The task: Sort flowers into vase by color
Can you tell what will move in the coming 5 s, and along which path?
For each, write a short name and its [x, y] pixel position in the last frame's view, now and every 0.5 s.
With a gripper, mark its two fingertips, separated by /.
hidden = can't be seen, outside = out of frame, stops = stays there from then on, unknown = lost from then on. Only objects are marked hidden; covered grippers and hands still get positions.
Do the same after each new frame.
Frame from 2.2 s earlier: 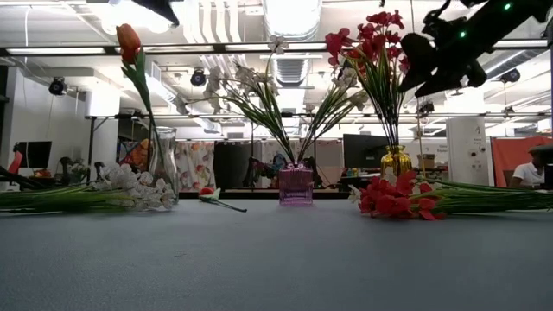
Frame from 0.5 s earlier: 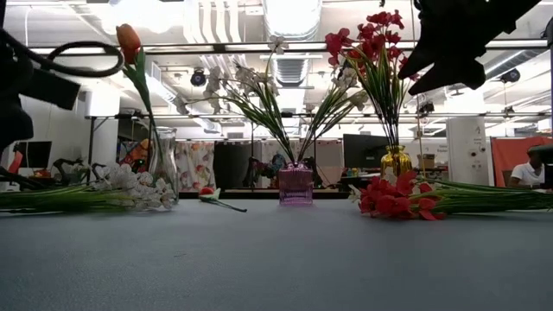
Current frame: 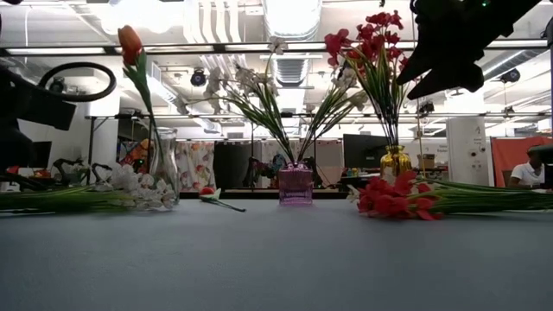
white flower bunch: [93, 194] [95, 193] [112, 171] [125, 28] [111, 30] [177, 33] [202, 28] [232, 23] [245, 19] [254, 17] [261, 13]
robot's right gripper: [397, 84]/[408, 97] [402, 80]/[410, 94] [403, 65]/[409, 82] [411, 47]/[414, 68] [411, 38]/[410, 62] [385, 21]/[380, 46] outside outside outside outside outside

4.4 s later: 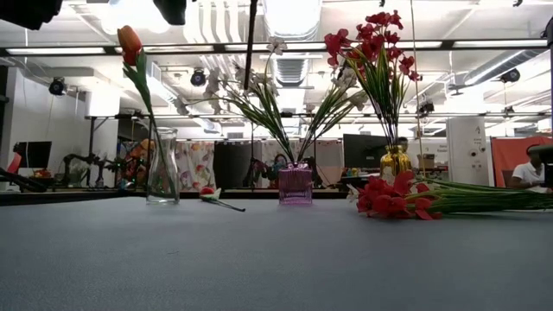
white flower bunch: [253, 17] [260, 14] [266, 10] [273, 7] [282, 15] [289, 25] [289, 40] [290, 56] [291, 67] [291, 72] [293, 79]
robot's left gripper: outside outside outside [213, 1]/outside [230, 15]/outside [228, 22]/[230, 10] [228, 23]/[230, 11] [228, 27]/[230, 16] stops
robot's right gripper: outside outside outside outside outside [284, 37]/[285, 37] [284, 58]/[286, 58] [284, 65]/[286, 66] [285, 72]/[287, 73] [286, 78]/[288, 78] [286, 81]/[292, 83]

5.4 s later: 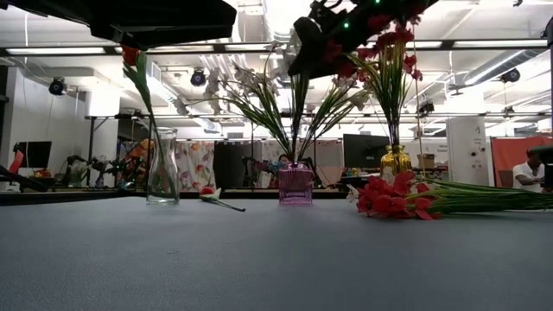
robot's left gripper: [229, 29]/[232, 19] [229, 30]/[233, 19] [230, 30]/[234, 19] [231, 31]/[235, 21] [231, 31]/[235, 21] [231, 32]/[235, 21] [240, 16]/[245, 3] [206, 50]/[191, 41] [70, 99]/[24, 98] [96, 83]/[72, 91] [85, 88]/[70, 94]
robot's right gripper: [290, 74]/[301, 79] [293, 50]/[307, 59] [296, 59]/[311, 67] [306, 47]/[321, 55] [311, 28]/[325, 37] outside/[324, 8] outside outside outside outside/[384, 19] [290, 7]/[301, 40]

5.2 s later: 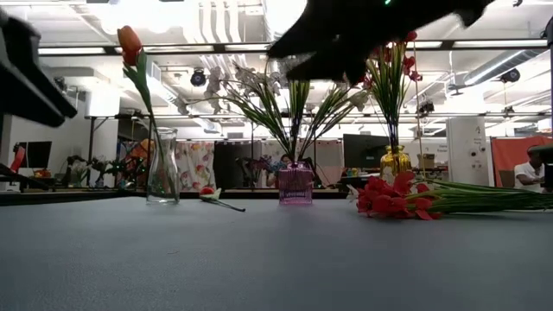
orange tulip: [216, 199] [216, 199] [216, 199] [216, 199] [216, 199] hidden [207, 198] [219, 199] [224, 203] stops
robot's left gripper: [73, 115]/[62, 124] [70, 129]/[64, 138] [75, 125]/[70, 133] [82, 120]/[78, 128] [82, 120]/[78, 128] [82, 120]/[78, 128] [85, 114]/[81, 120] [88, 111]/[85, 117] [80, 121]/[74, 127] [40, 124]/[13, 127] [23, 136]/outside
robot's right gripper: [268, 54]/[285, 75] [218, 129]/[246, 133] [204, 169]/[237, 164] [211, 191]/[244, 184] [211, 207]/[239, 203] [224, 212]/[230, 211] [239, 200]/[239, 200] [270, 194]/[270, 194] [276, 202]/[283, 201] [218, 167]/[233, 166] [216, 178]/[234, 176]

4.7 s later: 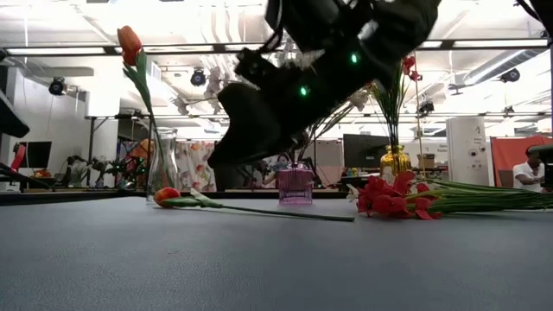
orange tulip: [226, 205] [226, 205] [226, 205] [224, 201] [220, 173] [225, 116] [244, 56] [255, 17] [255, 12] hidden hidden
robot's left gripper: [21, 133]/outside [26, 138]/outside [27, 140]/outside [27, 140]/outside [27, 140]/outside [30, 136]/outside [70, 92]/[54, 89] [128, 17]/[135, 3] outside outside outside
robot's right gripper: [211, 162]/[228, 161] [211, 201]/[229, 196] [209, 214]/[223, 211] [218, 215]/[220, 214] [214, 177]/[215, 177] [220, 113]/[221, 113] [211, 22]/[211, 23] outside outside outside outside

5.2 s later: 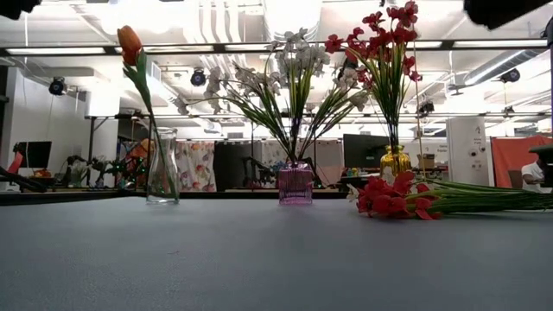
orange tulip: hidden hidden [356, 23] [340, 26] [325, 29] [295, 30] [245, 30] [194, 30] [177, 31] [178, 34] [178, 38]
robot's left gripper: outside outside outside outside outside outside outside outside outside [187, 17]/[188, 17] [186, 23]/[186, 23]

